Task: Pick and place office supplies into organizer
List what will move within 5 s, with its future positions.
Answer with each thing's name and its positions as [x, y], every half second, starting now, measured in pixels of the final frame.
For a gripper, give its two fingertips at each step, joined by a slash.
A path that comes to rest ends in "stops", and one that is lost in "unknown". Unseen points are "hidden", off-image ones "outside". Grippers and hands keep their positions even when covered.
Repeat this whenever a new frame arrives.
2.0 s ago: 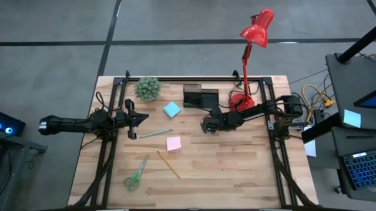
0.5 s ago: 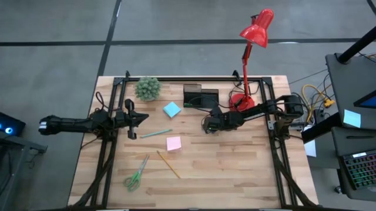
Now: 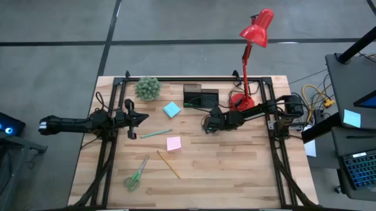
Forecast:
pink eraser: hidden hidden hidden hidden hidden hidden hidden [193, 109] [191, 104] [191, 101] [190, 100]
robot's right gripper: [213, 122]/[215, 121] [213, 122]/[215, 121] [212, 122]/[214, 121] [210, 120]/[211, 119] [206, 119]/[208, 118] [203, 118]/[204, 116] [200, 112]/[201, 110] [194, 110]/[194, 108] [193, 106]/[193, 104] [193, 103]/[194, 102] [191, 102]/[191, 101]

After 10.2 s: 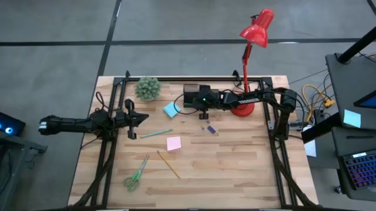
robot's right gripper: [195, 104]/[195, 100] [194, 104]/[195, 100] [199, 115]/[201, 109] [206, 125]/[210, 119] [208, 130]/[212, 125] [210, 131]/[214, 127] [210, 133]/[214, 128] stops

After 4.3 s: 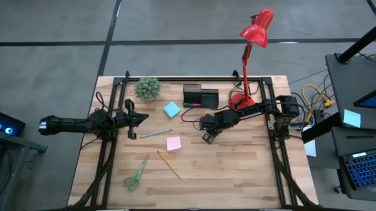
robot's right gripper: [211, 132]/[213, 130] [212, 132]/[213, 130] [211, 131]/[212, 129] [209, 130]/[210, 128] [202, 123]/[203, 121] [196, 115]/[197, 112] [192, 110]/[192, 108] [193, 108]/[193, 106] [194, 104]/[194, 101] stops

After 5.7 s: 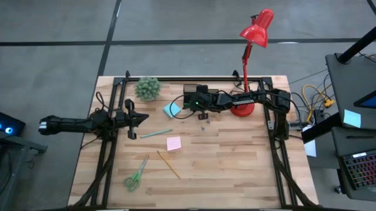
robot's right gripper: [196, 102]/[196, 99] [196, 103]/[196, 99] [196, 103]/[196, 99] [195, 106]/[195, 102] [196, 114]/[197, 110] [204, 125]/[204, 121] [208, 126]/[209, 122] [209, 124]/[209, 121] stops

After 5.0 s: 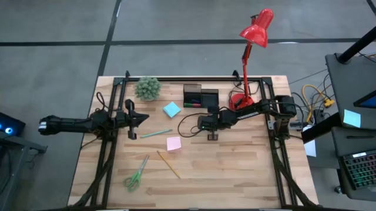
robot's right gripper: [209, 123]/[209, 121] [209, 122]/[209, 120] [210, 121]/[210, 119] [210, 121]/[210, 120] [210, 121]/[210, 120] [210, 120]/[210, 120] [210, 120]/[210, 120] [210, 119]/[210, 119] [209, 119]/[209, 119] [204, 117]/[204, 117] [197, 113]/[197, 113]

